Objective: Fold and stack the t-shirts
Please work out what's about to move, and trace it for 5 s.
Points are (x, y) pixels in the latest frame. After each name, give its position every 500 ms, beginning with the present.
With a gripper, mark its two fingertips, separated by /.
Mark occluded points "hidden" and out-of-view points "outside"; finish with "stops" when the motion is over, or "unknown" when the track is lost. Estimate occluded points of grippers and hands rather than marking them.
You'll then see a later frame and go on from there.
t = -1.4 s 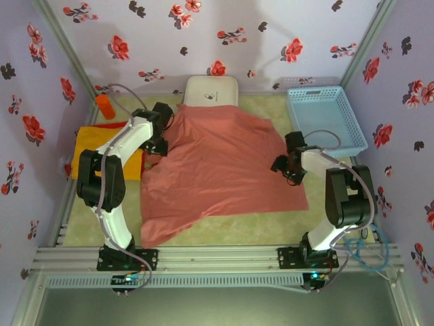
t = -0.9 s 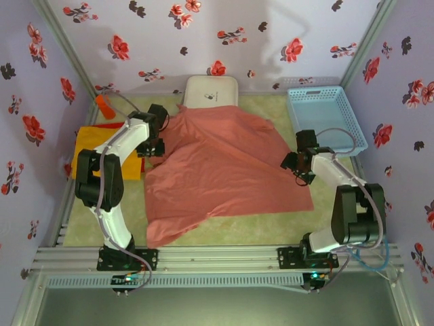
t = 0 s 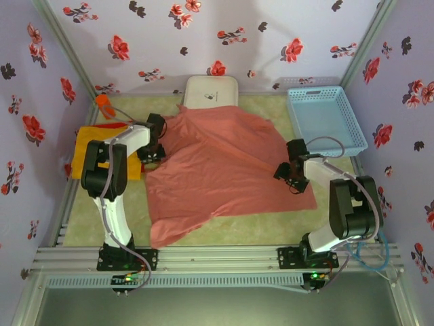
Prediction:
robot's left gripper: (150, 162)/(154, 161) (148, 136)/(148, 136) (131, 143)/(151, 143) (135, 182)/(155, 179) (144, 226)/(161, 222) (152, 246)/(161, 242) (153, 246)/(160, 243) (159, 241)/(163, 239) (158, 234)/(158, 234) (160, 232)/(160, 232) (160, 222)/(160, 222)
robot's right gripper: (280, 177)/(296, 186) (286, 177)/(301, 187) (285, 172)/(303, 183) (282, 169)/(303, 181) (285, 172)/(302, 183) (285, 171)/(302, 181) (288, 171)/(304, 182) (291, 174)/(307, 185) (298, 192)/(310, 202) (304, 203)/(311, 210) (307, 199)/(307, 199)

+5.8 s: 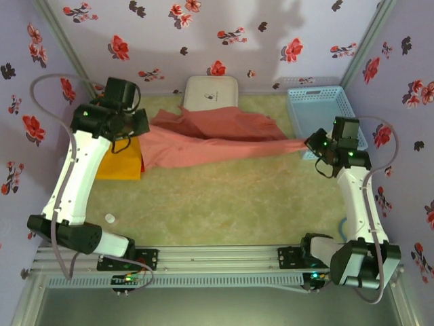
salmon pink t-shirt: (210, 139) (207, 127) (205, 129) (206, 139) (216, 173) (220, 184) (220, 182) (221, 177) (222, 180) (222, 186) (222, 187)
robot's left gripper: (139, 127)/(139, 127) (129, 92)/(129, 92) (92, 79)/(92, 79) (62, 83)/(62, 83) (45, 71)/(45, 71) (128, 104)/(128, 104) (145, 105)/(145, 105) (149, 86)/(149, 86) (150, 112)/(150, 112) (147, 133)/(147, 133) (147, 151)/(147, 151)
robot's right gripper: (311, 141)/(311, 141) (311, 108)/(311, 108) (325, 85)/(325, 85) (357, 89)/(357, 89) (365, 94)/(365, 94) (304, 116)/(304, 116) (281, 118)/(281, 118) (294, 115)/(294, 115) (289, 121)/(289, 121) (290, 140)/(290, 140) (293, 143)/(293, 144)

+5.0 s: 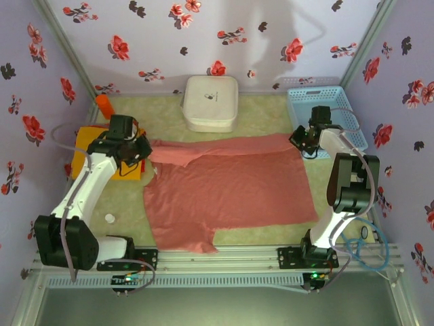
robot's left gripper: (147, 151)/(147, 151) (148, 166)/(148, 166) (144, 179)/(150, 175) (143, 157)/(150, 154) (143, 146)/(151, 143) (148, 138)/(153, 136) (151, 145)/(156, 144) (153, 146)/(159, 143) (154, 147)/(154, 147) (144, 138)/(144, 138) (140, 141)/(150, 137)
robot's right gripper: (293, 143)/(293, 143) (293, 148)/(293, 148) (291, 147)/(294, 150) (283, 137)/(292, 145) (274, 142)/(283, 148) (279, 144)/(287, 149) (279, 144)/(287, 149) (280, 144)/(287, 149) (282, 145)/(287, 149) (284, 147)/(288, 150) (283, 143)/(292, 150)

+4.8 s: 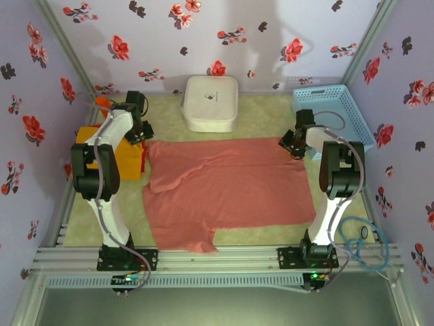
robot's left gripper: (138, 141)/(146, 138) (162, 149)/(172, 148) (189, 177)/(195, 178) (179, 173)/(183, 174) (174, 163)/(178, 164) (184, 169)/(189, 170) (186, 171)/(190, 172) (187, 173)/(188, 173) (187, 174)/(187, 174) (196, 179)/(196, 179) (190, 185)/(199, 187)
robot's right gripper: (283, 146)/(289, 151) (280, 138)/(293, 147) (272, 148)/(286, 157) stops

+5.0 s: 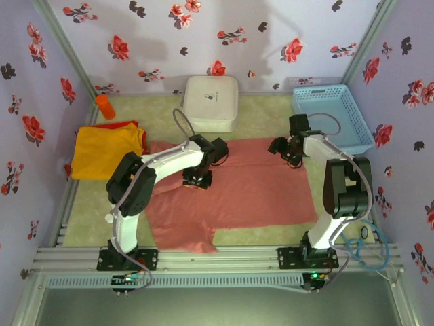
salmon pink t-shirt: (222, 188) (222, 188) (223, 185) (224, 181) (224, 177) (224, 177) (225, 177) (226, 176) (227, 176) stops
robot's left gripper: (190, 185)/(199, 187) (166, 159)/(174, 159) (165, 155)/(170, 155) (165, 145)/(171, 146) (156, 152)/(166, 151) (151, 202)/(164, 199) (155, 233)/(167, 229) (163, 233)/(171, 230) (174, 206)/(174, 206) (185, 186)/(194, 186) (160, 202)/(172, 200)
robot's right gripper: (273, 151)/(286, 159) (271, 151)/(284, 158) (272, 148)/(285, 155) (273, 145)/(286, 152) (271, 146)/(288, 155) (279, 168)/(301, 178) (285, 173)/(305, 184) (286, 172)/(306, 184) (286, 173)/(305, 184) (286, 172)/(305, 184) (283, 171)/(301, 183)

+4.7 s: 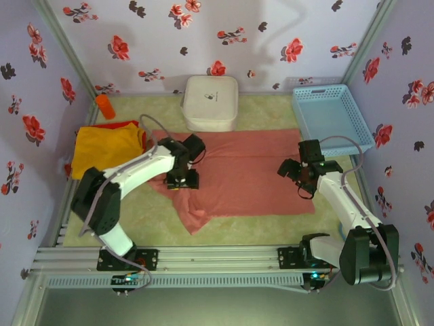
robot's left gripper: (178, 187)/(192, 187) (164, 207)/(175, 204) (174, 207)/(181, 204) (184, 201)/(184, 201) (187, 197)/(189, 197) (174, 218)/(183, 216) (185, 217)/(186, 217) (200, 199)/(200, 199) (199, 195)/(211, 199) (176, 191)/(187, 189) (181, 192)/(189, 191)

